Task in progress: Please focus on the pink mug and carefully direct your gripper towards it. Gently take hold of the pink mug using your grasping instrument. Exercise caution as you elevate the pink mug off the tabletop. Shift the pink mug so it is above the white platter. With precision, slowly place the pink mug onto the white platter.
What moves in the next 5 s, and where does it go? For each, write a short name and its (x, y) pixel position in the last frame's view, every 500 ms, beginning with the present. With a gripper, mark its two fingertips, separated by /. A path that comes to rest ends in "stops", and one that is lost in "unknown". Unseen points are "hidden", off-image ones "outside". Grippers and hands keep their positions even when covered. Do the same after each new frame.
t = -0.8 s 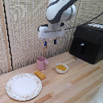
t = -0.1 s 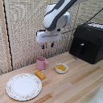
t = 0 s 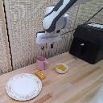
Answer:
pink mug: (42, 63) (42, 63) (42, 63) (42, 63) (42, 63) (42, 61) (41, 55) (40, 47) (37, 45) (31, 50) (27, 60)
gripper: (52, 48)/(44, 49) (50, 54)/(42, 55) (50, 58)/(42, 60) (49, 62)/(42, 64) (48, 62)/(43, 63) (45, 62)/(45, 63) (45, 55)/(45, 55) (45, 46)/(44, 46) (41, 42)/(40, 42) (36, 47)/(35, 47) (30, 57)/(29, 57)

